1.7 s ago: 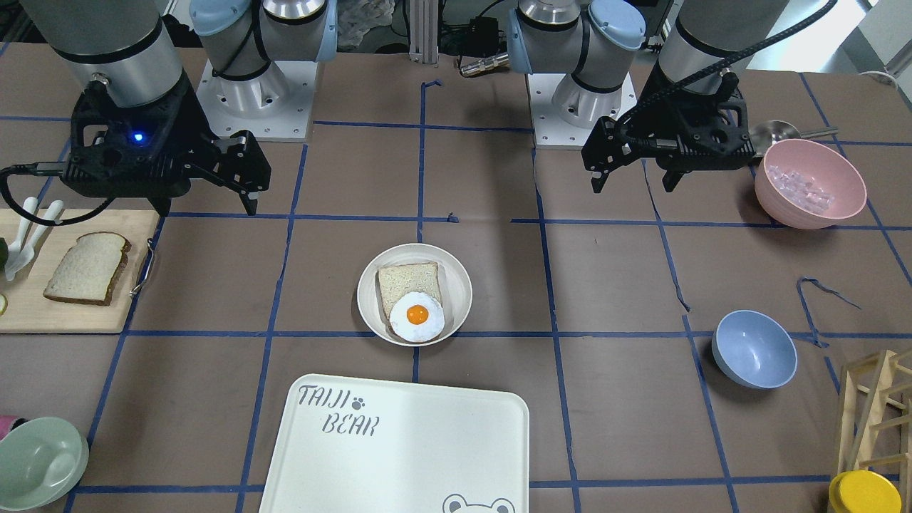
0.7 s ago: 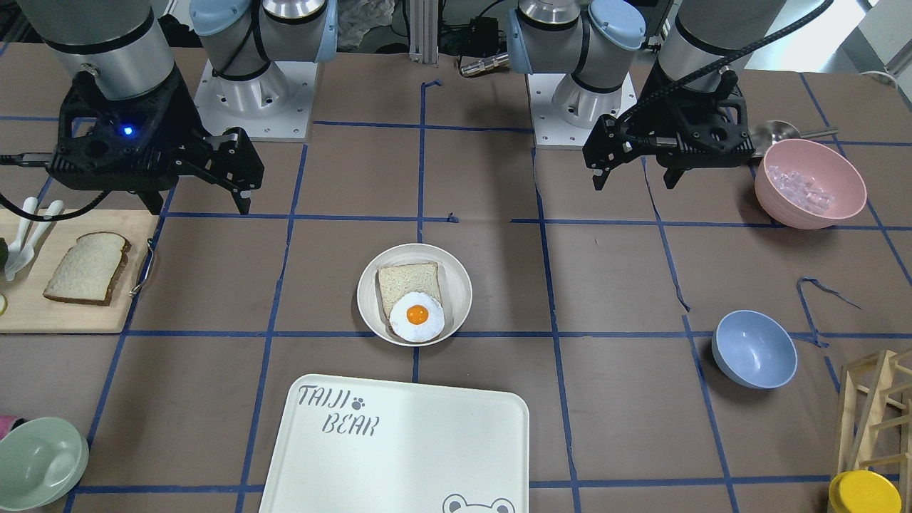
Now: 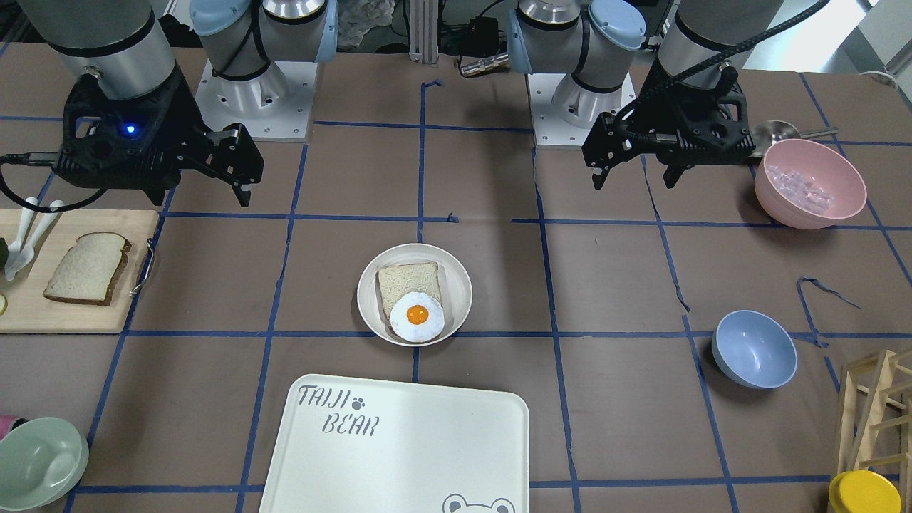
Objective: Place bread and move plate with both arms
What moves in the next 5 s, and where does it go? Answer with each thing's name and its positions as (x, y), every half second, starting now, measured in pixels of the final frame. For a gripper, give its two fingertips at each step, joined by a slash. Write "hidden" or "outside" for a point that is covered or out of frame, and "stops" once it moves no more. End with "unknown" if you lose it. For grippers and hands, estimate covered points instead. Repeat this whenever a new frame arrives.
bread slice with dark crust: (87, 268) (87, 268) (87, 268) (87, 268) (87, 268) (87, 268) (87, 267) (87, 267) (63, 270) (41, 274) (166, 278)
robot's right gripper: (243, 200)/(165, 199) (240, 203)/(163, 204) (169, 222)/(96, 213) (120, 257)/(55, 246) (139, 275)/(85, 266) (128, 277)/(91, 272) (125, 275)/(93, 270) (116, 269)/(110, 268) (101, 268)/(97, 268) (65, 261)/(61, 260) (102, 260)/(97, 259)

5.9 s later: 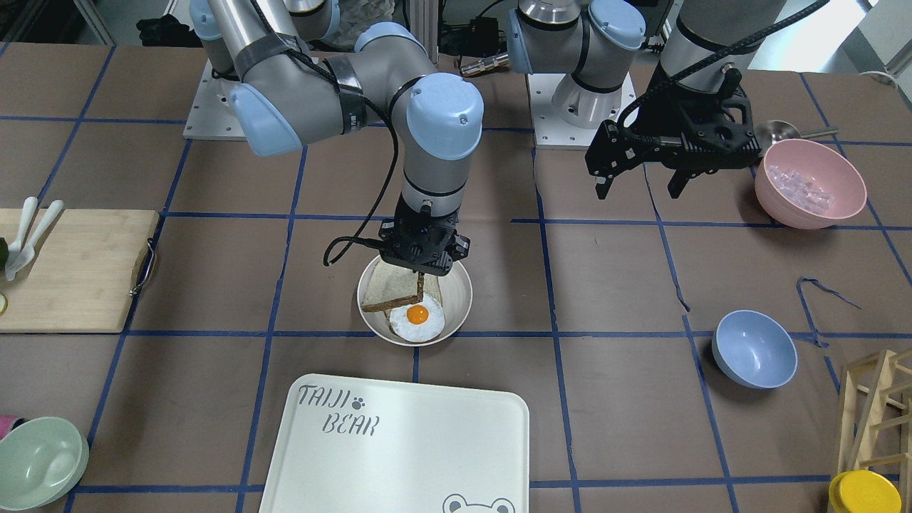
bread slice with dark crust: (395, 285) (399, 295) (404, 298) (409, 297) (412, 296) (412, 296) (412, 296) (412, 296) (412, 296) (412, 301) (413, 314)
fried egg: (416, 316) (416, 316) (416, 316) (416, 316) (416, 316) (416, 316) (416, 316) (416, 316) (416, 316) (418, 321) (423, 334)
robot's left gripper: (667, 195)/(601, 196) (667, 195)/(601, 196) (664, 200)/(599, 201) (665, 204)/(600, 205) (661, 208)/(597, 210) (602, 246)/(545, 248) (536, 277)/(486, 278) (499, 291)/(459, 292) (489, 296)/(455, 297) (472, 298)/(469, 298) (474, 301)/(472, 301)
robot's right gripper: (417, 267)/(414, 266) (425, 281)/(422, 280) (427, 283)/(423, 283) (451, 285)/(416, 281) (382, 288)/(321, 286) (278, 219)/(205, 221) (267, 211)/(193, 209) (262, 210)/(189, 208) (260, 212)/(187, 209) (257, 213)/(184, 209) (248, 214)/(175, 210)

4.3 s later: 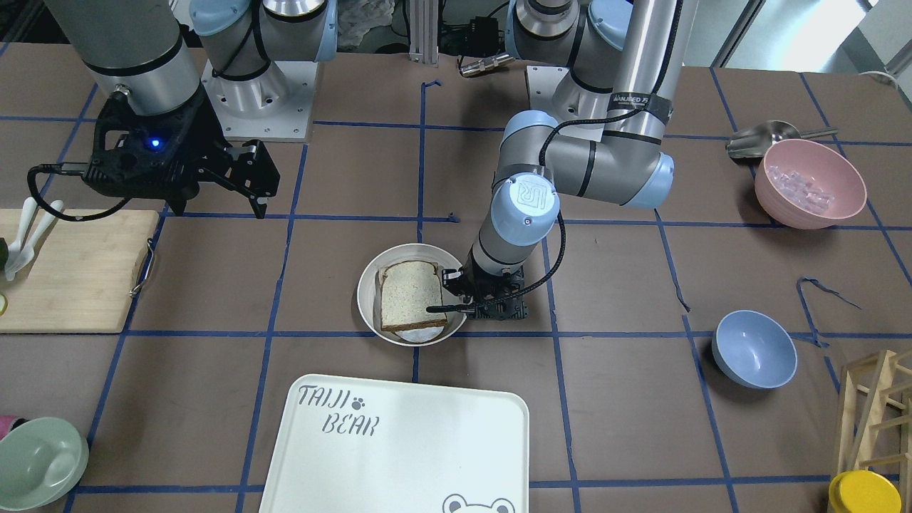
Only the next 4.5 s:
bread slice with dark crust: (412, 296) (413, 309) (412, 335) (408, 371) (402, 416) (395, 464) (398, 473) stops
white round plate: (415, 294) (417, 304) (418, 330) (418, 366) (415, 411) (405, 455) (403, 460) stops
pale bread slice: (409, 291) (411, 302) (412, 326) (413, 361) (410, 405) (399, 451) (396, 456) stops
fried egg: (416, 316) (421, 329) (423, 357) (422, 397) (419, 445) (410, 489) hidden hidden hidden hidden
robot's left gripper: (478, 297)/(464, 297) (474, 301)/(471, 301) (482, 302)/(479, 302) (491, 336)/(488, 335) (485, 429)/(482, 428) (477, 460)/(473, 460) (500, 459)/(460, 454) (594, 415)/(530, 414) (661, 337)/(591, 340) (662, 255)/(595, 257)

